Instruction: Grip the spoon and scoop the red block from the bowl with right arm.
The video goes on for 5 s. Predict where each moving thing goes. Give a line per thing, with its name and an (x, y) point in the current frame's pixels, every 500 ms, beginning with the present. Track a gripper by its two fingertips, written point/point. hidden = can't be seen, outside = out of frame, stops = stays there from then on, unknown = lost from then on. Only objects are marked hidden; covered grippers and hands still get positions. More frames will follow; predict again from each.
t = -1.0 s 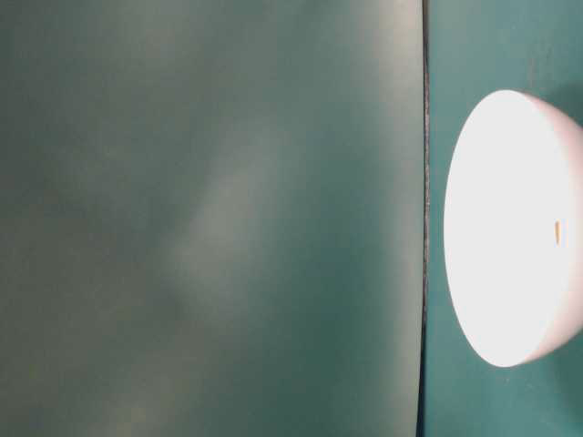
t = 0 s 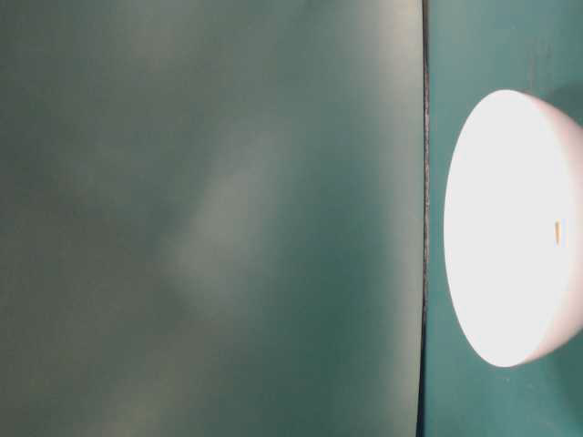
pink plastic spoon: hidden hidden hidden hidden hidden hidden hidden hidden (481, 141) (504, 153) (515, 186)
small red block: (564, 233) (564, 233) (564, 233) (564, 233) (564, 233) (564, 233) (564, 233) (564, 233) (564, 233) hidden (556, 271)
robot's right gripper: outside outside outside outside outside outside outside (402, 41)/(414, 47) (428, 79)/(423, 76) (457, 113)/(442, 111) (468, 159)/(450, 156)

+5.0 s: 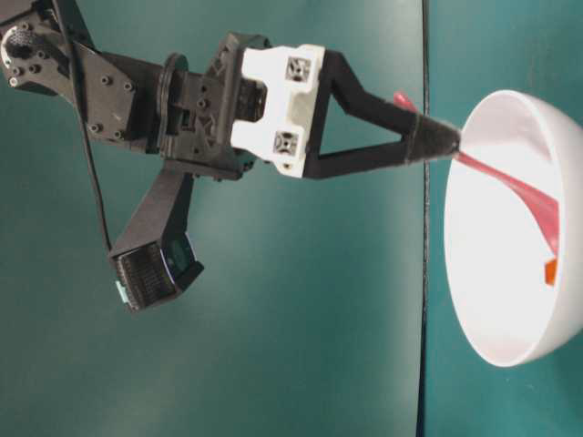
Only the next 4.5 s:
pink plastic spoon: (515, 187) (512, 136) (500, 139) (500, 172) (504, 209) (490, 196) (476, 183) (408, 179) (336, 182) (264, 185)
small red block: (556, 271) (553, 242) (551, 242) (544, 275) (532, 308) (508, 284) (483, 260) (413, 253) (340, 256) (267, 259)
robot's right gripper: (468, 158)/(450, 156) (477, 106)/(458, 108) (452, 103)/(438, 101) (460, 137)/(445, 132) (463, 183)/(448, 172) (468, 208)/(454, 192) (455, 121)/(448, 113) (294, 87)/(311, 89) (210, 105)/(238, 107) (207, 105)/(236, 107)

